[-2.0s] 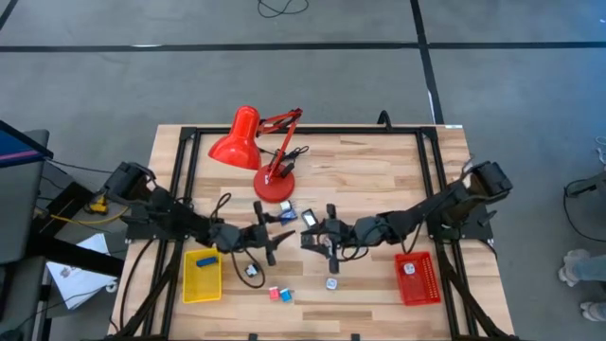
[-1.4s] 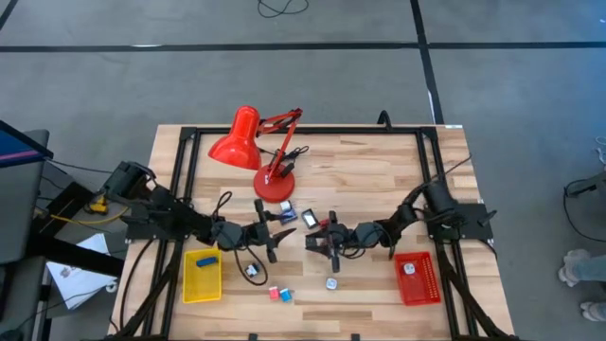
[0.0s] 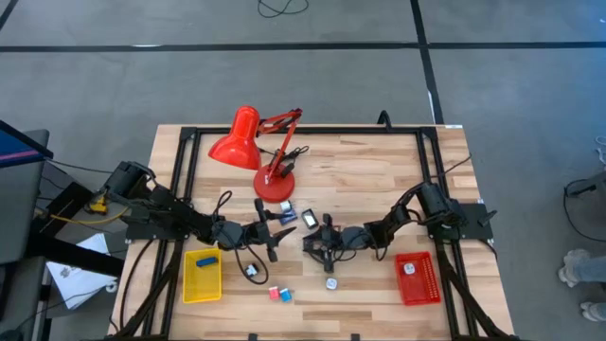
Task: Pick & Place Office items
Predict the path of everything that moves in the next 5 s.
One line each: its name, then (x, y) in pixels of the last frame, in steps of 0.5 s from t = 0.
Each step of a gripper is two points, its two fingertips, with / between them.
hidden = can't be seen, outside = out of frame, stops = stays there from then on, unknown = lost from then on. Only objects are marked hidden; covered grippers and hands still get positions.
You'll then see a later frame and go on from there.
black stamp: (309, 244) hidden hidden hidden hidden hidden hidden (418, 271) (419, 271) (418, 271) hidden
robot's right gripper: (303, 250)/(303, 240) (305, 253)/(304, 237) (317, 242)/(317, 224) (308, 252)/(308, 235) (308, 249)/(308, 240) (335, 252)/(336, 243) (400, 260)/(406, 255) (418, 266)/(425, 262) (418, 269)/(425, 266) (413, 273)/(427, 265) (404, 268)/(417, 262)

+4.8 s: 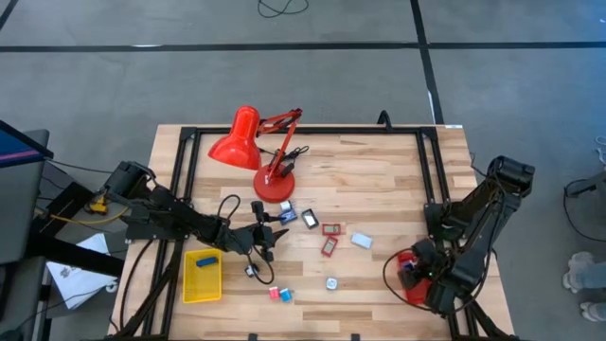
black stamp with white label: (252, 271) (252, 271) (252, 271) (252, 271) (252, 271) (252, 271) hidden hidden hidden hidden (297, 253)
robot's left gripper: (287, 218)/(289, 228) (287, 218)/(289, 228) (280, 224)/(281, 235) (267, 230)/(268, 241) (266, 250)/(262, 270) (262, 251)/(260, 271) (254, 256)/(252, 277) (251, 258)/(255, 278) (252, 262)/(254, 271) (280, 253)/(281, 263) (298, 249)/(297, 257)
robot's right gripper: (406, 268)/(420, 262) (396, 257)/(409, 249) (374, 231)/(383, 223) (352, 223)/(355, 217) (348, 207)/(350, 203) (345, 204)/(352, 194) (345, 200)/(358, 189) (340, 206)/(353, 195) (336, 220)/(348, 207) (323, 244)/(324, 222) (314, 252)/(311, 232)

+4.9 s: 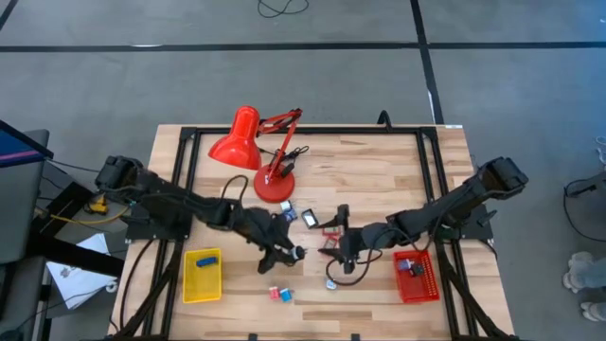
black stamp with white label: (297, 253) (297, 253) (296, 254) (295, 254) (306, 254) (322, 254) hidden hidden hidden hidden hidden
robot's left gripper: (298, 251)/(296, 261) (296, 250)/(295, 259) (295, 253)/(293, 261) (294, 255)/(292, 264) (295, 251)/(290, 267) (296, 221)/(292, 244) (292, 226)/(287, 249) stops
robot's right gripper: (318, 251)/(316, 229) (303, 255)/(297, 235) (296, 265)/(288, 248) (293, 261)/(289, 252) (299, 262)/(296, 252) (349, 264)/(350, 254) (398, 280)/(404, 273) (415, 290)/(423, 285) (417, 294)/(426, 288) (416, 296)/(427, 287) (416, 286)/(428, 278)

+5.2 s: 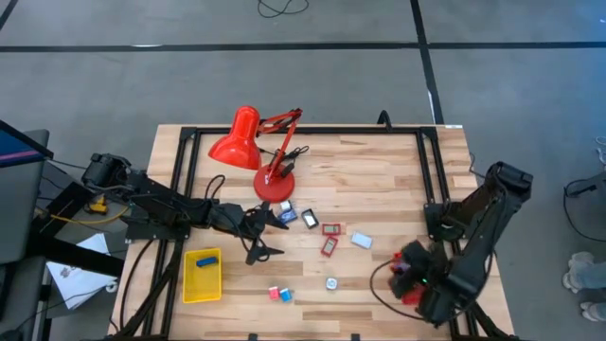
robot's left gripper: (289, 229)/(285, 252) (283, 195)/(289, 216) (284, 192)/(291, 209) (285, 192)/(291, 207) (283, 194)/(290, 209) (285, 202)/(290, 215) (286, 202)/(290, 214) (287, 204)/(291, 212) (288, 206)/(290, 213) (287, 209)/(289, 216) (291, 215)/(292, 223)
robot's right gripper: (390, 266)/(401, 257) (372, 228)/(382, 217) (353, 207)/(359, 198) (352, 203)/(357, 194) (352, 203)/(357, 195) (352, 203)/(357, 195) (352, 203)/(357, 195) (352, 203)/(357, 195) (352, 203)/(357, 195) (340, 206)/(344, 196) (313, 222)/(315, 205)

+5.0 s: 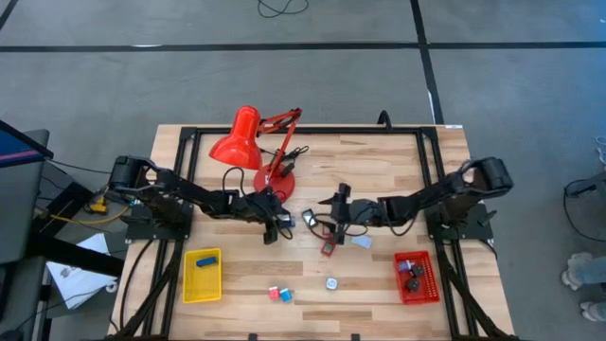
white-topped stamp: (284, 218) (287, 222) (289, 225) (290, 226) (300, 230) (347, 245) hidden hidden hidden hidden hidden
robot's left gripper: (291, 215)/(291, 223) (293, 220)/(293, 228) (294, 223)/(294, 231) (294, 225)/(294, 233) (295, 220)/(293, 237) stops
robot's right gripper: (315, 221)/(317, 205) (293, 235)/(292, 216) (287, 233)/(285, 219) (288, 231)/(287, 225) (299, 233)/(300, 224) (360, 257)/(363, 250) (409, 287)/(416, 282) (424, 292)/(431, 288) stops

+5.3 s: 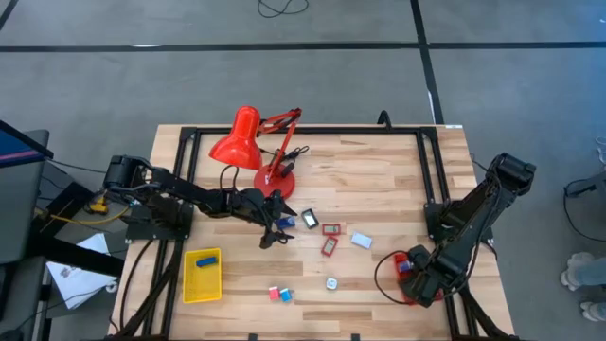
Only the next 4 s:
robot's left gripper: (298, 217)/(294, 238) (297, 217)/(293, 238) (294, 215)/(292, 237) (287, 207)/(290, 226) (286, 209)/(289, 227) (285, 211)/(288, 226) (285, 217)/(285, 227) (285, 218)/(285, 228) (286, 212)/(287, 223)
robot's right gripper: (419, 286)/(430, 281) (423, 279)/(431, 275) (374, 234)/(383, 226) (345, 205)/(358, 189) (342, 207)/(354, 191) (342, 209)/(353, 192) (339, 208)/(351, 192) (323, 212)/(334, 197) (301, 220)/(310, 208)

